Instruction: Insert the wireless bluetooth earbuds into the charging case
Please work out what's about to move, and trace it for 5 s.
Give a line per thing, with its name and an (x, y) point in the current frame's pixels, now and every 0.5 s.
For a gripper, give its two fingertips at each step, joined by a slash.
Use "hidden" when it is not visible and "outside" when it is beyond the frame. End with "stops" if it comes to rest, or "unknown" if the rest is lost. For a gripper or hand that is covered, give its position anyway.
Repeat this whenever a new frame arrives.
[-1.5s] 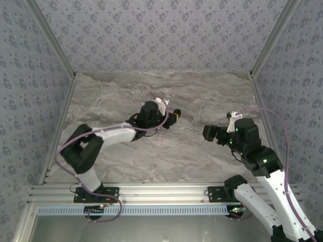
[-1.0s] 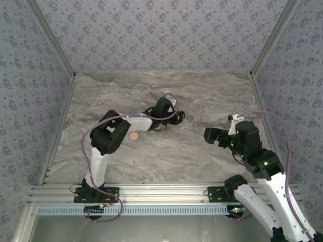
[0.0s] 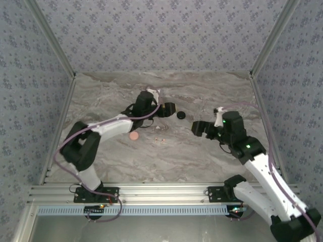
pink round charging case: (134, 136) (134, 136) (134, 136) (134, 136) (135, 136) (141, 134) (151, 126) (162, 118) (167, 115) (168, 114) (172, 118)
robot's left gripper: (164, 107)/(175, 107) (124, 115)/(135, 110) (106, 124)/(117, 116) (101, 133)/(113, 122) (100, 135)/(111, 124) (108, 130)/(118, 122) (137, 117)/(144, 115) (158, 116)/(163, 115) (164, 115)/(166, 115) (167, 117)/(169, 117) (172, 120)/(173, 122)
robot's right gripper: (193, 125)/(209, 127) (155, 140)/(167, 126) (143, 140)/(141, 123) (138, 140)/(135, 128) (137, 140)/(134, 132) (144, 132)/(144, 124) (155, 123)/(157, 114) (162, 118)/(165, 110) (164, 118)/(167, 109) (168, 122)/(176, 105) (177, 120)/(191, 106)

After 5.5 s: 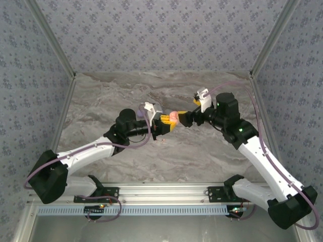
pink round charging case: (174, 118) (170, 116) (161, 117) (152, 117) (144, 117) (145, 117) (145, 117) (146, 118) (154, 120) (161, 122) (162, 120)
robot's left gripper: (174, 121)/(175, 123) (169, 120)/(170, 122) (146, 119)/(148, 121) (143, 120)/(146, 122) (144, 120)/(146, 122) (145, 121)/(147, 123) (145, 121)/(147, 123) (145, 121)/(147, 123) (151, 122)/(153, 124) (161, 124)/(162, 127) (162, 123)/(163, 126)
robot's right gripper: (179, 112)/(194, 102) (185, 107)/(200, 98) (176, 127)/(187, 125) (165, 140)/(174, 138) (161, 140)/(169, 138) (159, 139)/(165, 138) (161, 140)/(167, 139) (164, 140)/(167, 139) (174, 120)/(178, 119) (169, 118)/(172, 117) (166, 117)/(169, 116)

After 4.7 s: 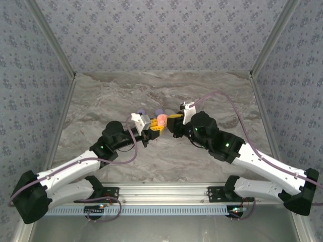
pink round charging case: (162, 120) (162, 120) (162, 120) (162, 120) (161, 120) (152, 113) (137, 110) (130, 110) (130, 110) (130, 110) (132, 111)
pink earbud: hidden hidden hidden hidden hidden (155, 113) (140, 110) (133, 109) stops
robot's left gripper: (162, 124)/(163, 126) (162, 124)/(163, 126) (162, 124)/(164, 126) (162, 124)/(163, 126) (161, 123)/(163, 126) (153, 116)/(155, 118) (134, 112)/(136, 113) (131, 113)/(134, 114) stops
robot's right gripper: (167, 118)/(170, 117) (166, 116)/(169, 115) (165, 114)/(168, 113) (164, 117)/(167, 116) (160, 120)/(167, 118) (168, 122)/(186, 117) (167, 138)/(181, 135) (154, 135)/(162, 133) (154, 139)/(160, 137) (155, 140)/(159, 139) (158, 137)/(161, 136)

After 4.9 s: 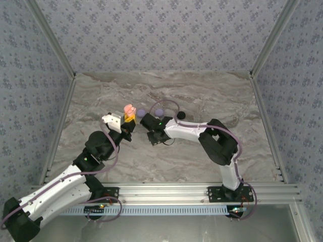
pink round charging case: (130, 110) (142, 114) (155, 117) (167, 121) stops
robot's left gripper: (131, 114)/(133, 115) (145, 118)/(147, 120) (163, 121)/(165, 123) (167, 125)/(168, 127) stops
robot's right gripper: (156, 139)/(159, 138) (167, 121)/(170, 119) (169, 118)/(171, 116) (165, 118)/(167, 115) (167, 118)/(169, 115) (166, 117)/(169, 115) (166, 118)/(169, 115) (167, 118)/(170, 116) (169, 117)/(172, 114) (168, 119)/(171, 116) (167, 121)/(170, 117)

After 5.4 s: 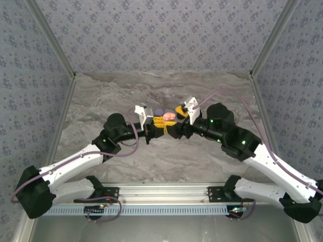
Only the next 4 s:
pink round charging case: (169, 119) (170, 120) (170, 124) (171, 118) (159, 125) (160, 132) stops
robot's left gripper: (169, 122)/(169, 125) (169, 124)/(170, 127) (170, 125)/(170, 128) (170, 120)/(171, 122) (156, 126)/(158, 126) (159, 134)/(161, 134) (150, 129)/(160, 127) (106, 117)/(124, 115) (92, 118)/(111, 116)
robot's right gripper: (165, 122)/(176, 110) (167, 124)/(179, 112) (166, 129)/(173, 116) (184, 121)/(201, 114) (198, 130)/(218, 126) (200, 132)/(219, 129) (203, 130)/(223, 129) (222, 127)/(241, 132) (216, 120)/(233, 122)

